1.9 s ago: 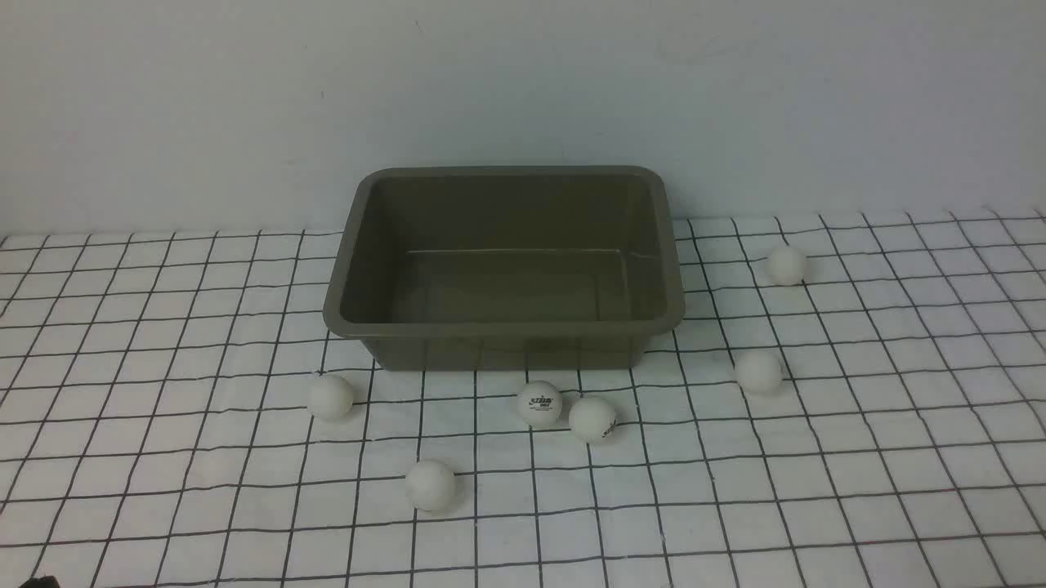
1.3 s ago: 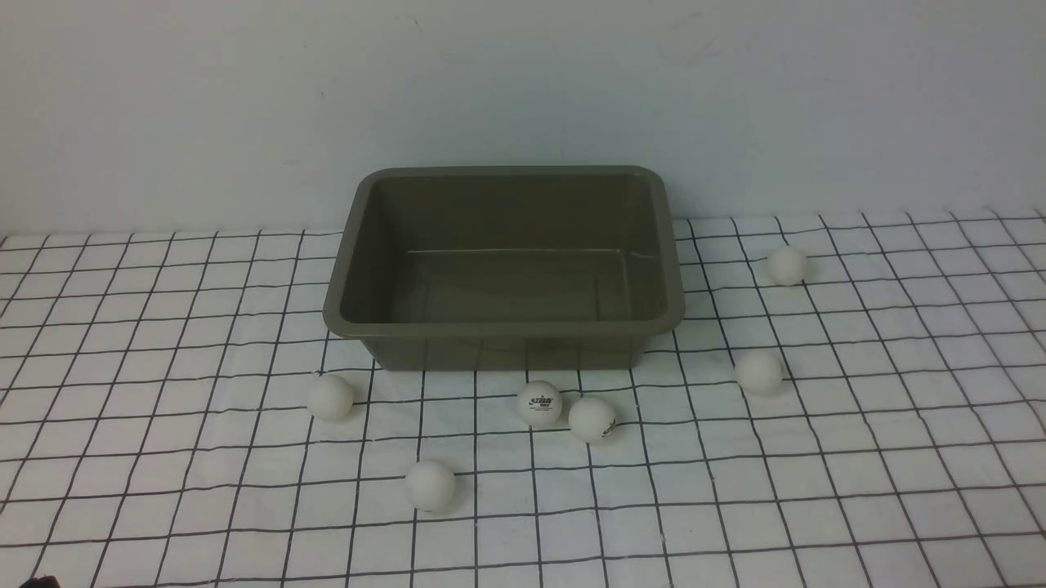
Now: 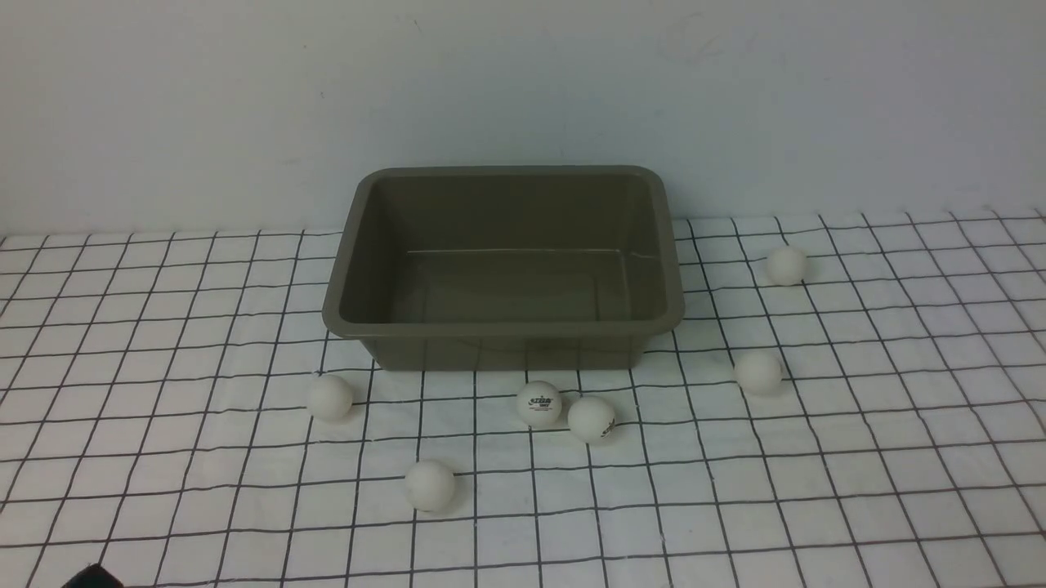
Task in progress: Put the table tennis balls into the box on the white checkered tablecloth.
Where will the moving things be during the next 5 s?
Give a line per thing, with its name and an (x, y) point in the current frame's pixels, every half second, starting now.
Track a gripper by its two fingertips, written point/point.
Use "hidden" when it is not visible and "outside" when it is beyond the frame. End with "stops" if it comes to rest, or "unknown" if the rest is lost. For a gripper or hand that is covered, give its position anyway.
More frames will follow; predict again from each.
robot's left gripper: (109, 583)/(109, 583) (70, 526)/(70, 526) outside (107, 341)/(107, 341) (159, 348)/(159, 348) (152, 378)/(152, 378) stops
robot's right gripper: outside outside outside (1006, 274)/(1006, 274) (885, 191)/(886, 191) (877, 172)/(877, 172) (787, 202)/(824, 193) (766, 247)/(816, 238) (762, 257)/(805, 250) (768, 260)/(800, 254) (773, 273)/(804, 266)

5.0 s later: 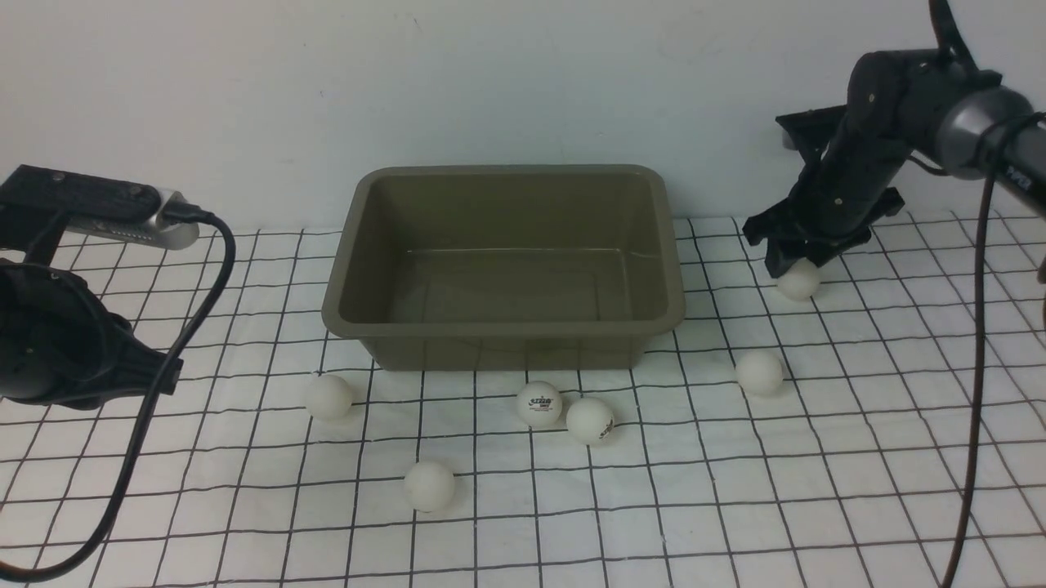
white table tennis ball: (798, 279) (780, 191) (580, 256) hidden (536, 336) stops
white table tennis ball: (760, 371) (760, 371) (760, 371) (760, 371) (760, 371) (760, 371) (760, 371) (761, 374) (779, 318) (691, 260) (584, 238)
robot's right gripper: (773, 273)/(804, 266) (748, 179)/(781, 174) (551, 252)/(581, 234) (539, 294)/(575, 268) (673, 114)/(724, 84) (748, 309)/(797, 289) (733, 352)/(779, 332) (733, 375)/(777, 355) (751, 375)/(786, 358) (619, 181)/(657, 164) (559, 256)/(594, 238)

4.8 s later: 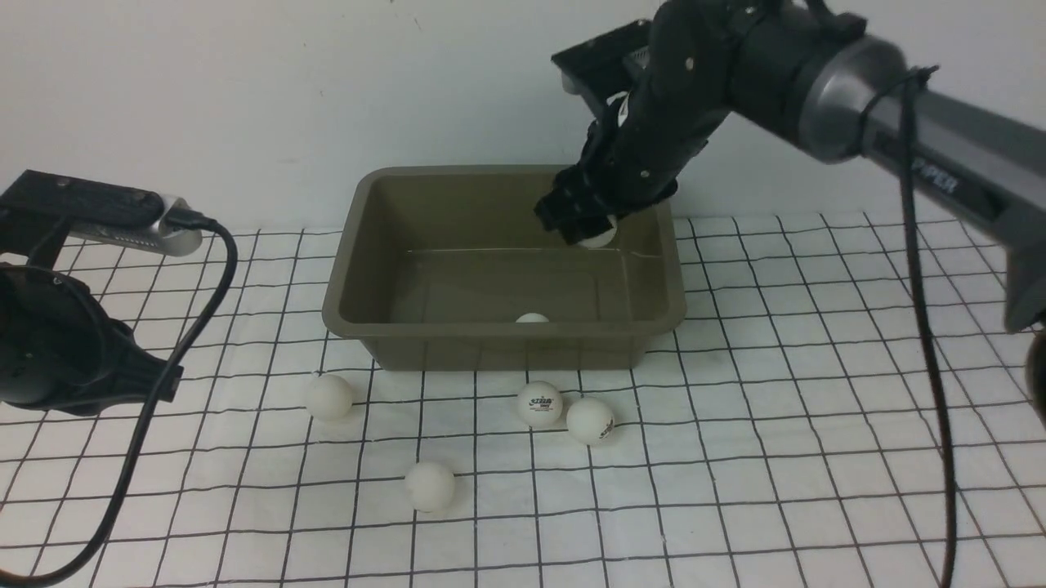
white table tennis ball: (595, 227) (568, 254) (540, 281) (527, 287) (522, 279) (518, 271) (525, 271) stops
white table tennis ball: (330, 397) (330, 397) (330, 397) hidden hidden hidden hidden hidden hidden (409, 315) (415, 299)
robot's left gripper: (152, 384)/(152, 385) (208, 359)/(245, 365) (286, 370)/(335, 383) (311, 376)/(357, 389) (316, 392)/(359, 403) (331, 409)/(364, 416) (272, 320)/(311, 333) (353, 226)/(388, 237) (383, 252)/(420, 265) (391, 176)/(407, 184) (318, 81)/(318, 81)
robot's right gripper: (564, 246)/(599, 228) (548, 242)/(593, 220) (548, 157)/(597, 134) (550, 125)/(602, 101) (550, 125)/(602, 102) (556, 94)/(608, 70) (589, 67)/(644, 43) (700, 286)/(749, 252) (718, 388)/(764, 357) (659, 397)/(702, 371) (577, 467)/(615, 434)

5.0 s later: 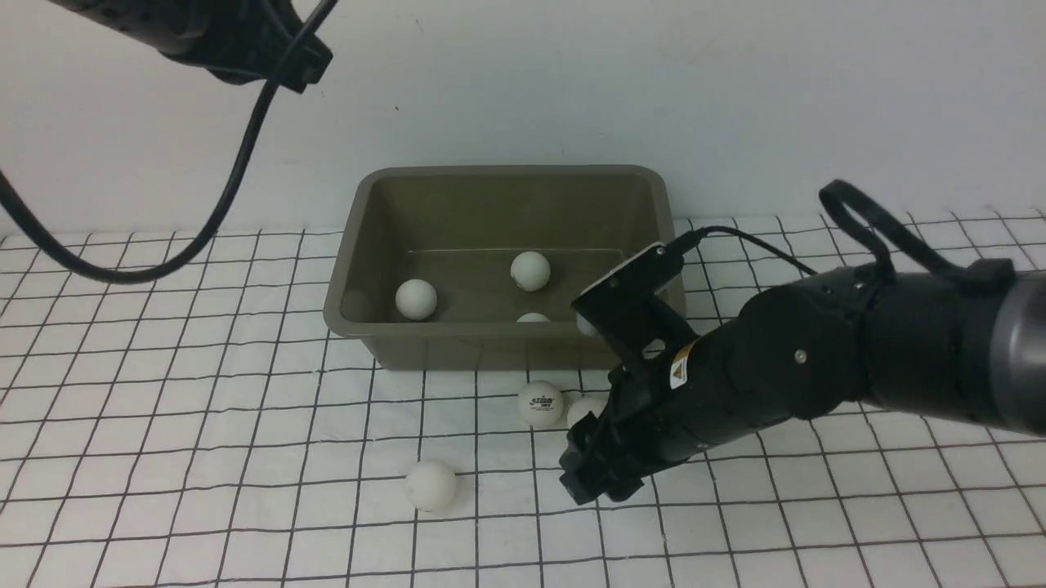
robot's left gripper: (318, 81)/(318, 81) (261, 92)/(261, 92) (187, 106)/(187, 106) (186, 151)/(186, 151) (179, 194)/(182, 199) (174, 189)/(187, 205) (195, 345)/(222, 379) (277, 430)/(319, 466) (340, 433)/(380, 457) (371, 451)/(407, 471) (420, 472)/(454, 497)
robot's right gripper: (577, 467)/(615, 434) (566, 437)/(607, 398) (573, 434)/(613, 395) (566, 424)/(605, 387) (576, 448)/(610, 414) (595, 445)/(625, 416) (553, 351)/(589, 317) (565, 221)/(598, 197) (554, 214)/(586, 194) (556, 218)/(587, 199) (556, 220)/(588, 203)

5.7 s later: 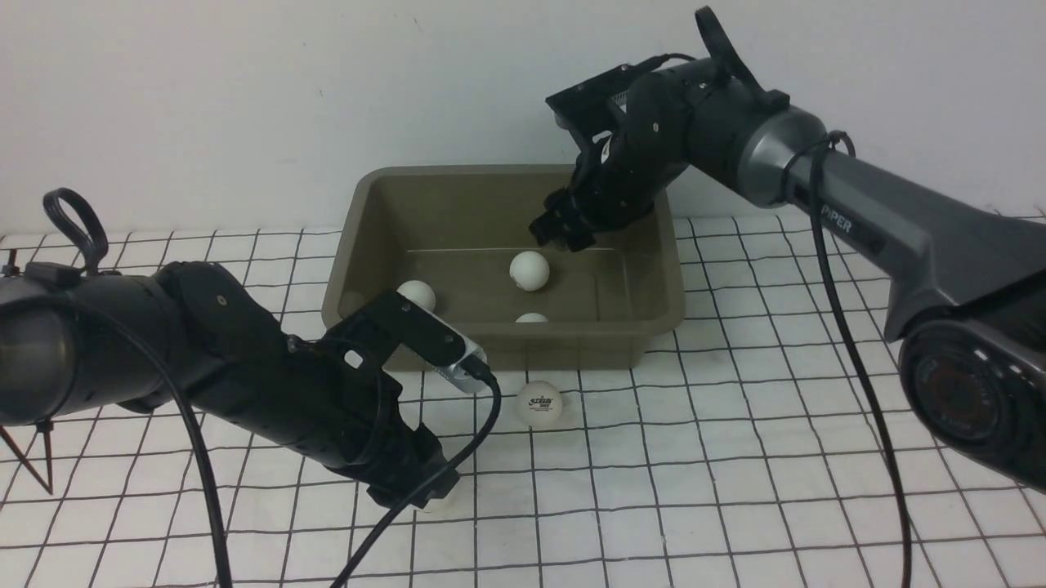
white table tennis ball with logo: hidden hidden (569, 274) (564, 286) (556, 297) (547, 302) (533, 301) stops
white table tennis ball: (430, 485) hidden hidden hidden hidden hidden (435, 304) (456, 319) (477, 317) (488, 317) (487, 317)
robot's left gripper: (419, 456)/(452, 487) (413, 474)/(450, 508) (422, 484)/(454, 508) (428, 468)/(458, 490) (379, 365)/(414, 392) (403, 252)/(436, 271) (419, 275)/(453, 294) (424, 213)/(435, 220) (340, 83)/(340, 83) (279, 213)/(279, 213) (270, 209)/(270, 209)
robot's right gripper: (558, 241)/(591, 223) (555, 242)/(588, 225) (554, 242)/(588, 224) (558, 239)/(596, 219) (619, 184)/(635, 174) (675, 39)/(675, 39) (799, 174)/(799, 174) (741, 366)/(741, 366) (606, 407)/(606, 407) (569, 386)/(570, 386) (546, 395)/(555, 394)

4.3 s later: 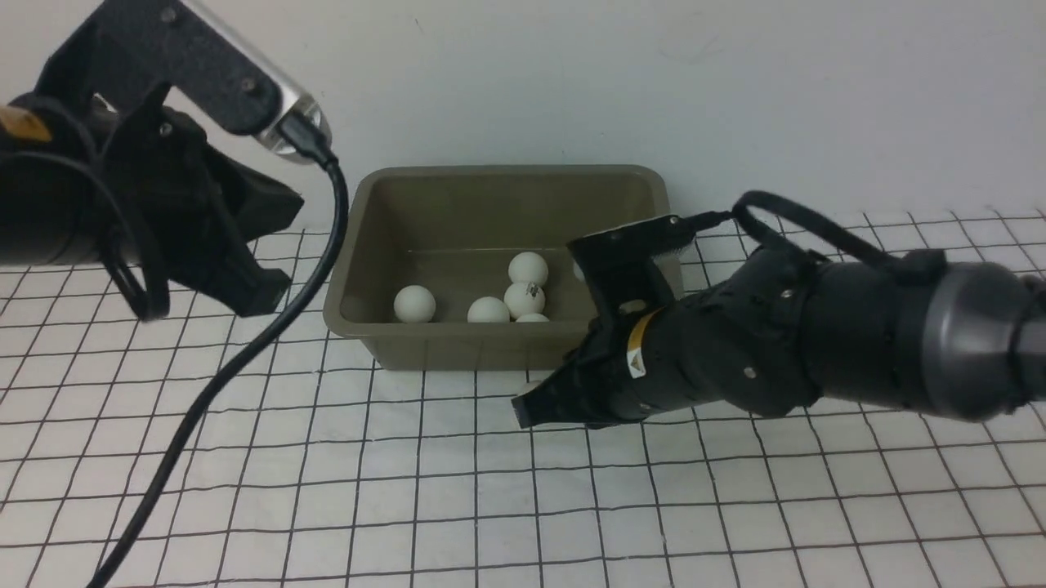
robot's left gripper: (298, 204)/(298, 204) (269, 205)/(269, 205) (275, 209)/(275, 209) (285, 207)/(285, 207) stops
robot's right gripper: (572, 392)/(573, 392) (557, 379)/(558, 379) (524, 408)/(572, 400) (514, 400)/(578, 386) (516, 412)/(578, 398) (509, 408)/(568, 392) (532, 417)/(573, 405) (524, 427)/(566, 410) (515, 322)/(561, 297) (586, 230)/(627, 215) (577, 231)/(626, 213)

